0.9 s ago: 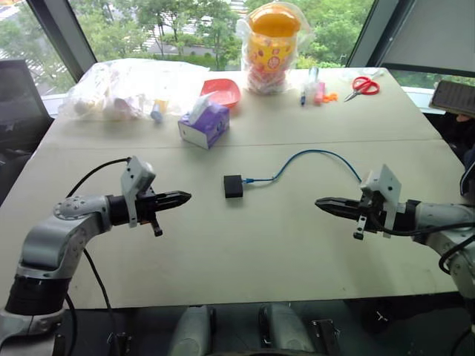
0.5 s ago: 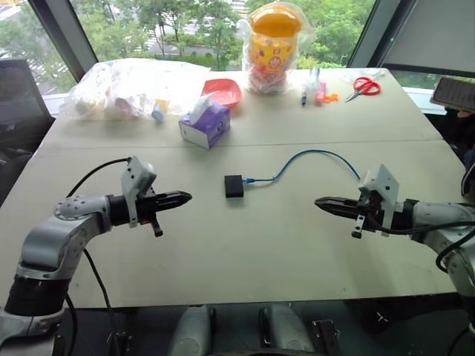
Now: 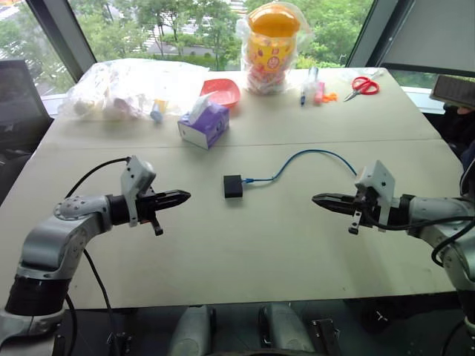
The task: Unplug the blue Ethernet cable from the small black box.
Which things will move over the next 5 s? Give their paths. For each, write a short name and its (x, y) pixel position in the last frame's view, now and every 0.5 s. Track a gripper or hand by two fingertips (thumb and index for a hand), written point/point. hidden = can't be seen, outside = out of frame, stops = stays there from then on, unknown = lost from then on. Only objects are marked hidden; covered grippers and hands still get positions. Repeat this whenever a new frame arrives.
small black box: (233, 186) (229, 186) (229, 186) (219, 194) (217, 193) (218, 186) (223, 167) (227, 149) (225, 150) (223, 154) (221, 165)
blue Ethernet cable: (318, 170) (312, 168) (312, 168) (304, 166) (302, 167) (303, 166) (310, 162) (317, 158) (316, 161) (315, 163) (312, 172)
dark smartphone: (456, 93) (453, 89) (462, 79) (463, 56) hidden hidden hidden hidden hidden (419, 122) (413, 115)
left gripper: (190, 194)/(190, 196) (191, 193)/(191, 195) (186, 192)/(186, 194) (183, 194)/(183, 196) (184, 193)/(184, 195) (187, 186)/(189, 191) (194, 170)/(200, 181) (201, 153)/(211, 172) (213, 148)/(219, 160) (223, 145)/(226, 150) (222, 156)/(223, 162)
right gripper: (312, 197)/(312, 200) (290, 163)/(281, 194) (262, 151)/(254, 177) (252, 155)/(246, 180) (242, 170)/(237, 188) (238, 175)/(236, 182) (245, 157)/(244, 163) (252, 139)/(251, 144) (251, 139)/(250, 144) (249, 141)/(249, 146) (262, 140)/(259, 160)
human hand: (474, 98)/(458, 112) (472, 93)/(453, 108) (474, 85)/(465, 100) (474, 65)/(468, 80) outside outside outside outside outside (405, 110)/(413, 133) (409, 107)/(404, 118)

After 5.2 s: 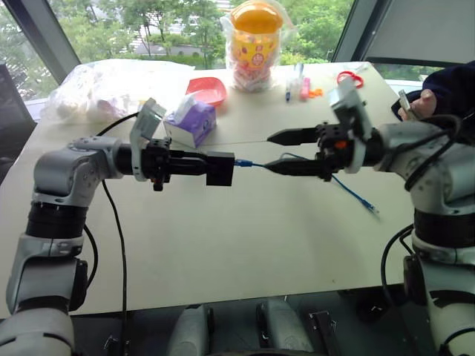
small black box: (220, 169) (221, 169) (222, 169) (221, 169) (221, 168) (222, 168) (222, 168) (228, 172) (235, 177) (240, 179) (235, 180)
blue Ethernet cable: (310, 176) (312, 177) (314, 178) (317, 179) (318, 180) (318, 181) (318, 182) (333, 179) (351, 174) (365, 171) (368, 173)
dark smartphone: (411, 113) (414, 122) (415, 123) (415, 123) (415, 124) (414, 124) (413, 124) (414, 119) (416, 115) stops
left gripper: (222, 160)/(222, 167) (223, 160)/(223, 167) (223, 160)/(223, 167) (222, 160)/(222, 166) (222, 159)/(222, 166) (222, 159)/(222, 166) (223, 159)/(223, 165) (229, 164)/(230, 171) (237, 171)/(239, 177) (242, 173)/(244, 179) (223, 175)/(233, 189)
right gripper: (266, 139)/(263, 166) (244, 153)/(242, 167) (246, 155)/(241, 167) (248, 157)/(241, 168) (250, 159)/(241, 168) (247, 158)/(240, 167) (244, 158)/(238, 166) (261, 158)/(256, 164) (283, 157)/(278, 162) (298, 158)/(293, 162) (312, 158)/(296, 164)

